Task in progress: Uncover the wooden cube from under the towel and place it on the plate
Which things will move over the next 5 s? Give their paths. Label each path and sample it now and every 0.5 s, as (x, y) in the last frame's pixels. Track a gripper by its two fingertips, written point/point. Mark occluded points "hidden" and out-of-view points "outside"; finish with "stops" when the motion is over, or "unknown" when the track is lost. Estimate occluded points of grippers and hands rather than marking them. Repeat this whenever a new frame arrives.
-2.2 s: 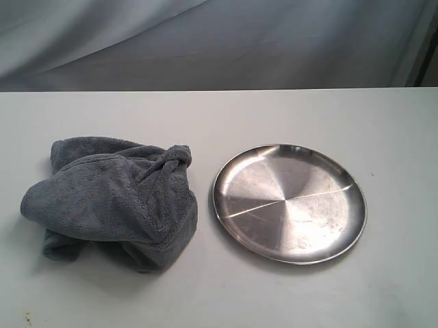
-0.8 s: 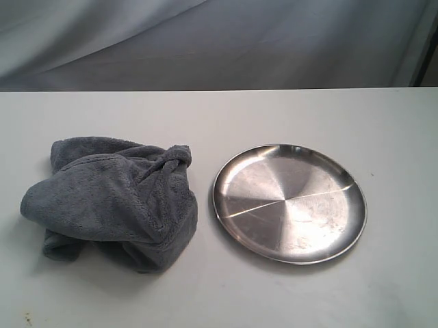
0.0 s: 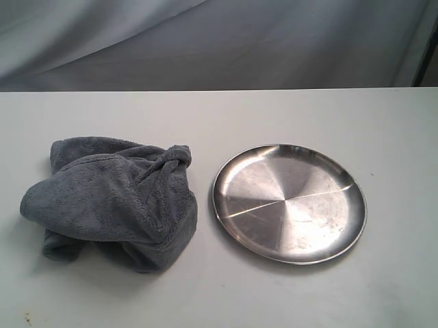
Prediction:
robot's left gripper: outside outside (31, 130)/(31, 130) (109, 184)/(109, 184) (107, 226)/(107, 226) (169, 179)/(169, 179) (125, 161)/(125, 161) (104, 220)/(104, 221) (122, 219)/(122, 219) (140, 183)/(140, 184) (111, 167)/(111, 167)

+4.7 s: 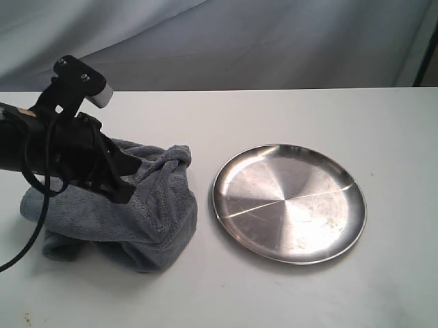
robot's left gripper: (137, 164)/(137, 165) (85, 181)/(85, 182) (105, 213)/(105, 214) (146, 213)/(146, 214) (135, 195)/(168, 239) (141, 188)/(173, 233) (162, 165)/(194, 208) (131, 162)/(161, 217) (139, 184)/(159, 248) (144, 187)/(168, 246) (151, 194)/(168, 231)

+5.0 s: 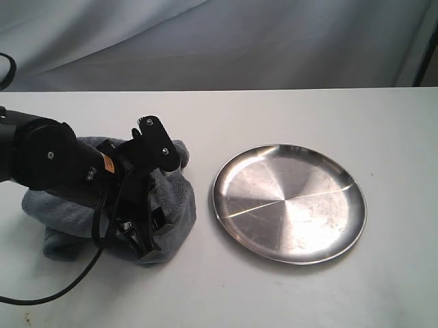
grey towel: (112, 199) (111, 197) (111, 191) (111, 184) (108, 178) (101, 183) (109, 224) (111, 226) (116, 224) (119, 198) (103, 176)
robot's left gripper: (151, 194)/(168, 231) (153, 206)/(154, 210) (139, 153)/(140, 155) (93, 113)/(94, 114) (89, 90)/(91, 91) (68, 91)/(70, 92) (76, 155)/(102, 183) (127, 189)/(152, 220) (152, 206)/(154, 208) (151, 130)/(152, 131) (75, 38)/(76, 39)

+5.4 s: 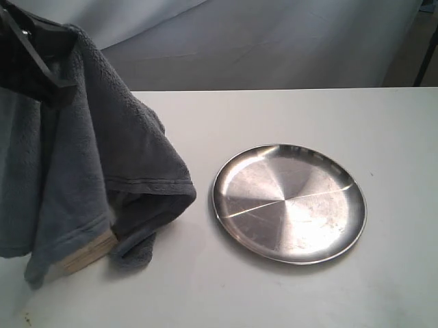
grey towel: (86, 159) (85, 142) (96, 112) (122, 117) (151, 131) (179, 145) (169, 145) (161, 146) stops
robot's left gripper: (71, 39)/(73, 40) (76, 20)/(77, 22) outside outside (168, 33)/(169, 33) (147, 96)/(148, 97) (77, 100)/(78, 100) (102, 126)/(118, 134) (84, 111)/(125, 126) (35, 88)/(75, 107) (2, 109)/(41, 130)

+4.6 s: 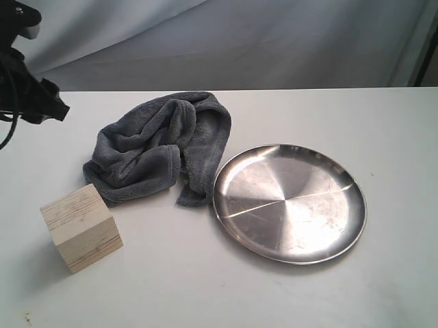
robot's left gripper: (22, 93)/(60, 112) (12, 110)/(43, 127) (36, 214)/(36, 214) (29, 186)/(29, 186) (23, 160)/(43, 181) outside/(63, 146) outside/(64, 161) (43, 165)/(84, 213) (55, 192)/(89, 238) (60, 202)/(89, 251) (86, 192)/(111, 246)

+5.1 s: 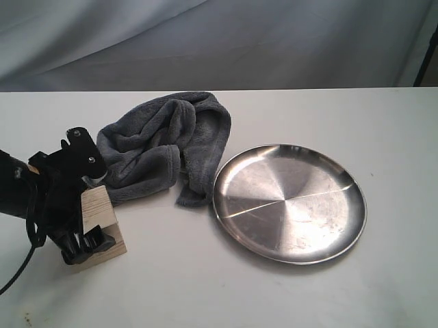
wooden cube: (88, 228) (88, 228) (87, 230) (84, 200) (112, 181) (148, 166) (184, 151) (254, 128) (273, 159) (278, 173) (282, 174)
robot's left gripper: (85, 191)/(111, 245) (85, 186)/(110, 240) (85, 199)/(103, 246) (75, 166)/(95, 219) (75, 144)/(105, 194) (100, 122)/(142, 150) (145, 115)/(183, 141) (241, 91)/(286, 119) (255, 133)/(296, 158) (264, 149)/(302, 175) (267, 150)/(305, 176)

